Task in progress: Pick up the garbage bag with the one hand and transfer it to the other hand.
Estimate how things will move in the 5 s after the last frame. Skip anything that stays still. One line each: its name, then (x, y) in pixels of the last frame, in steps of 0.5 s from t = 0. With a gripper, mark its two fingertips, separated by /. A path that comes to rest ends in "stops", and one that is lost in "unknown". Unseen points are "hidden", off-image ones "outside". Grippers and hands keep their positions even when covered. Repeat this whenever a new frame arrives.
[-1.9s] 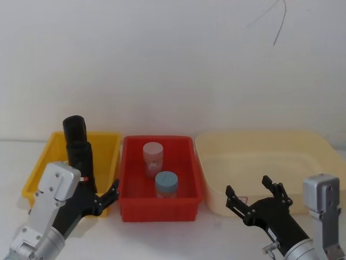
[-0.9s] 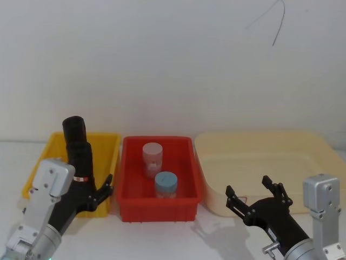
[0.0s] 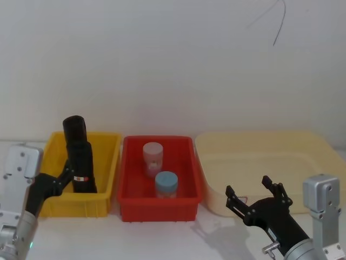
black garbage bag roll: (83, 173) (83, 173) (83, 173) (83, 173) (83, 173) (83, 173) (83, 173) (83, 173) (83, 173) (84, 168) (95, 142)
robot's left gripper: (28, 154)/(68, 162) (30, 154)/(70, 162) (28, 153)/(68, 162) (32, 158)/(71, 168) (46, 162)/(84, 172) (46, 159)/(84, 167) (56, 159)/(93, 166) (64, 158)/(99, 165) (70, 155)/(100, 160) (76, 149)/(95, 152) (85, 120)/(102, 124)

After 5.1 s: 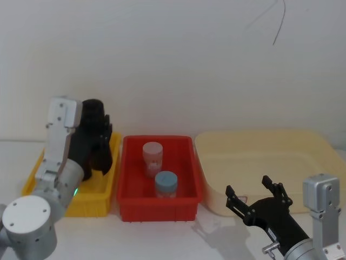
black garbage bag roll: (97, 136) (132, 115) (180, 116) (198, 126) (201, 128) stops
robot's left gripper: (90, 113)/(107, 117) (128, 90)/(145, 95) (178, 91)/(194, 98) (198, 101)/(213, 108) (201, 103)/(216, 111) stops
robot's right gripper: (227, 191)/(261, 181) (227, 191)/(261, 181) (227, 191)/(262, 181) (227, 191)/(262, 181) (225, 190)/(259, 179) (209, 181)/(242, 167) (199, 170)/(231, 157) (192, 161)/(223, 148) (184, 154)/(214, 140) (181, 148)/(210, 135) (181, 145)/(204, 136)

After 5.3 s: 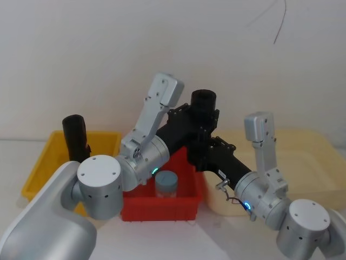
black garbage bag roll: (202, 129) (205, 127) (218, 122) (249, 118) (286, 151) (312, 171) (320, 176) stops
robot's left gripper: (203, 104)/(217, 112) (201, 103)/(220, 113) (195, 100)/(225, 117) (195, 100)/(225, 117) (195, 100)/(225, 117) (181, 99)/(213, 114) (145, 98)/(179, 111) (94, 104)/(129, 113) (49, 115)/(87, 120) (35, 120)/(74, 124) (31, 121)/(70, 125)
robot's right gripper: (186, 143)/(201, 137) (189, 141)/(204, 135) (200, 136)/(215, 132) (234, 131)/(249, 128) (282, 126)/(299, 125) (306, 120)/(339, 118) (291, 107)/(325, 102) (246, 121)/(277, 112) (196, 154)/(225, 141) (170, 171)/(198, 157) (159, 180)/(186, 165)

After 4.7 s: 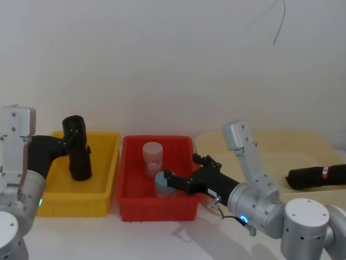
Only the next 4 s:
clear jar with blue lid: (166, 187) (166, 187) (166, 187) (167, 186) (168, 184) (174, 162) (191, 155) (217, 160) (237, 165)
robot's right gripper: (165, 175)/(192, 159) (158, 182)/(185, 167) (157, 185)/(183, 171) (154, 188)/(179, 174) (158, 185)/(175, 176) (161, 164)/(178, 155) (187, 120)/(206, 112) (232, 113)/(252, 108) (246, 129)/(277, 121)

